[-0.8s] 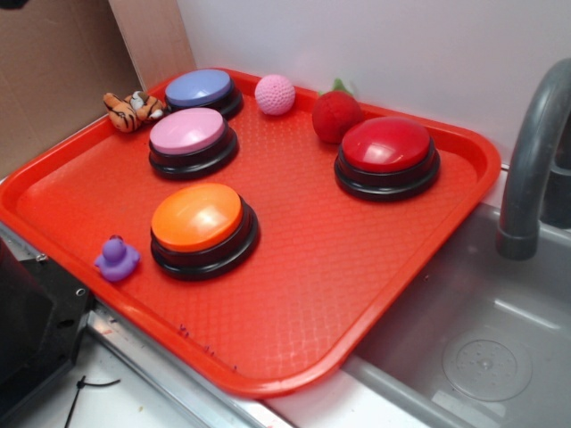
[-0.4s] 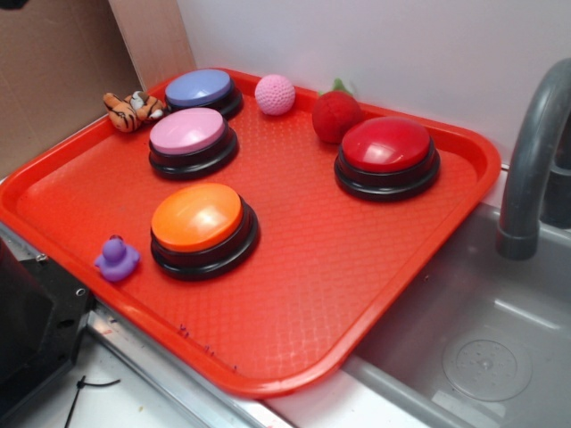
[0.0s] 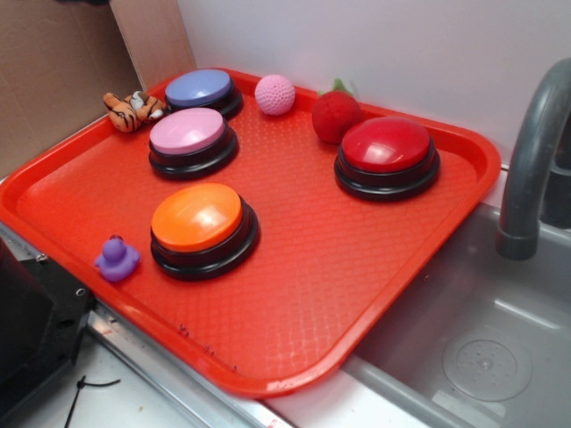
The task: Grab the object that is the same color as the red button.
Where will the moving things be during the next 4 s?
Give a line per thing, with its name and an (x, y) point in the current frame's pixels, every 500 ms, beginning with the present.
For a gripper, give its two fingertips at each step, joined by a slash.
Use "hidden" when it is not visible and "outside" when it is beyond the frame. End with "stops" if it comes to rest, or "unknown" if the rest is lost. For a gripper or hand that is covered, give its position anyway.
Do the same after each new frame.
red plush strawberry: (336, 115) (336, 115) (336, 115) (336, 115) (343, 116) (342, 115) (319, 104) (296, 94) (274, 84)
robot's right gripper: outside/(102, 3) (144, 33)/(217, 29) (229, 69)/(297, 60) (279, 98)/(343, 92) (300, 110)/(360, 97) (311, 127)/(360, 111) (318, 127)/(348, 118) (300, 120)/(326, 117) (263, 72)/(289, 74)

